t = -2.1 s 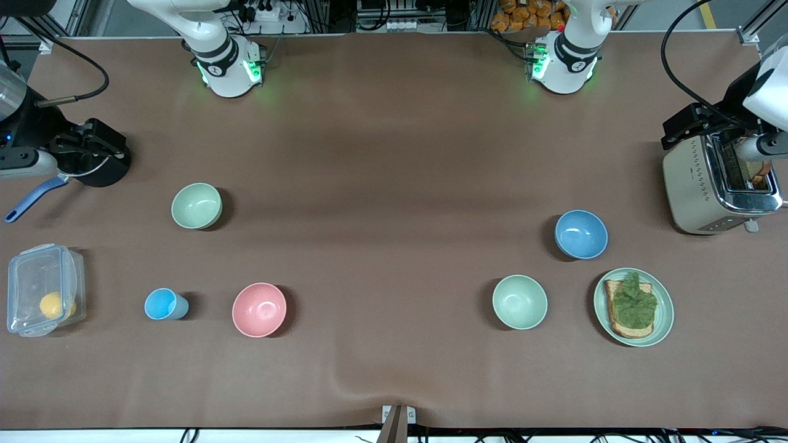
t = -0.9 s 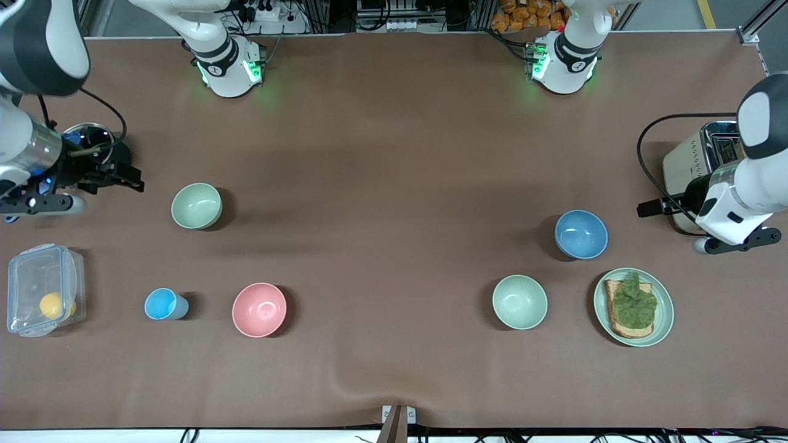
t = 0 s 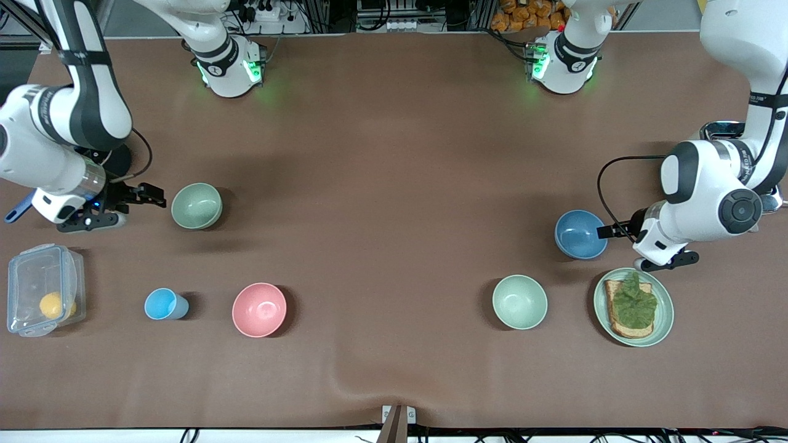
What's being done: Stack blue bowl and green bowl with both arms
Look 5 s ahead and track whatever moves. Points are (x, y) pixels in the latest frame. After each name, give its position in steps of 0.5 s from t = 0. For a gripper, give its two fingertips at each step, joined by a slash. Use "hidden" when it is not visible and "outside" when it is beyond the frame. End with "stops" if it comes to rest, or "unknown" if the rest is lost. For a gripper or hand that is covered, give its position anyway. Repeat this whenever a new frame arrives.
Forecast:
green bowl: (197, 206) (197, 206) (202, 207) (207, 209) (211, 210) (233, 214) (289, 207) (344, 197) (380, 190) (400, 187) (405, 186)
blue bowl: (581, 234) (581, 234) (581, 234) (581, 234) (581, 234) (580, 234) (585, 239) (595, 247) (598, 250) (578, 245) (542, 234)
robot's left gripper: (601, 233)/(632, 227) (592, 232)/(619, 227) (590, 232)/(613, 227) (593, 232)/(610, 228) (594, 231)/(607, 229) (598, 231)/(602, 230) (603, 235)/(604, 234) (621, 242)/(623, 242) (626, 247)/(628, 246) (616, 248)/(618, 248) (586, 239)/(588, 238)
robot's right gripper: (129, 210)/(164, 205) (147, 223)/(178, 216) (162, 224)/(187, 218) (180, 219)/(182, 218) (190, 217)/(192, 217) (209, 219)/(211, 219) (272, 205)/(273, 205) (325, 191)/(327, 191) (364, 184)/(365, 185) (385, 181)/(387, 182) (390, 181)/(392, 181)

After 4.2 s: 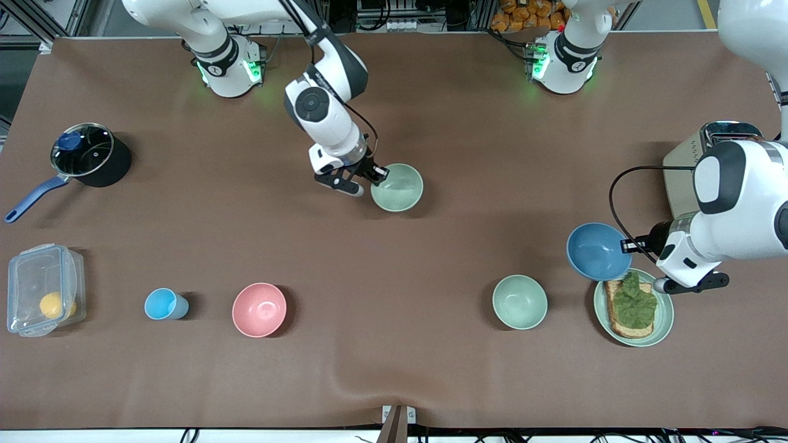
green bowl: (396, 187) (402, 186) (408, 185) stops
blue bowl: (598, 251) (562, 240) (527, 230) (491, 219) (460, 206) (450, 200) (443, 189) (435, 184) (422, 181) (416, 180) (412, 180)
robot's left gripper: (623, 247)/(625, 247) (607, 245)/(609, 245) (565, 232)/(567, 232) (517, 214)/(519, 214) (482, 198)/(484, 198) (474, 194)/(476, 194) (466, 183)/(468, 182) (457, 178)/(459, 178) (444, 174)/(445, 174) (435, 175)/(437, 175) (433, 174)/(435, 174)
robot's right gripper: (376, 183)/(378, 183) (388, 181)/(389, 182) (392, 179)/(395, 180) (384, 178)/(403, 186) (379, 178)/(403, 192) (361, 189)/(377, 213) (376, 187)/(384, 215) (380, 187)/(387, 215) stops

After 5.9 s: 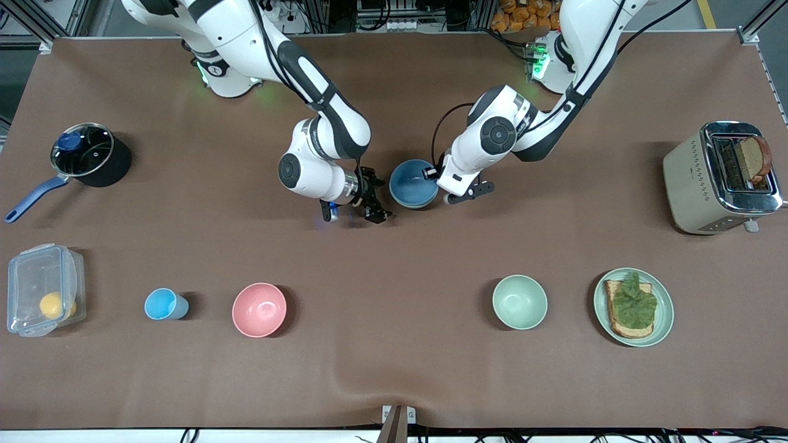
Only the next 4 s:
robot's left gripper: (430, 177)/(441, 174) (419, 185)/(448, 174) (475, 186)/(509, 169) (561, 196)/(601, 179) (629, 194)/(673, 178) (673, 181)/(721, 171) (653, 169)/(702, 162) (647, 159)/(697, 152) (648, 154)/(698, 147)
robot's right gripper: (383, 185)/(389, 213) (380, 189)/(386, 217) (342, 199)/(352, 228) (294, 195)/(308, 224) (236, 203)/(257, 230) (158, 207)/(186, 228) (107, 194)/(143, 206) (76, 159)/(118, 167) (67, 150)/(111, 157)

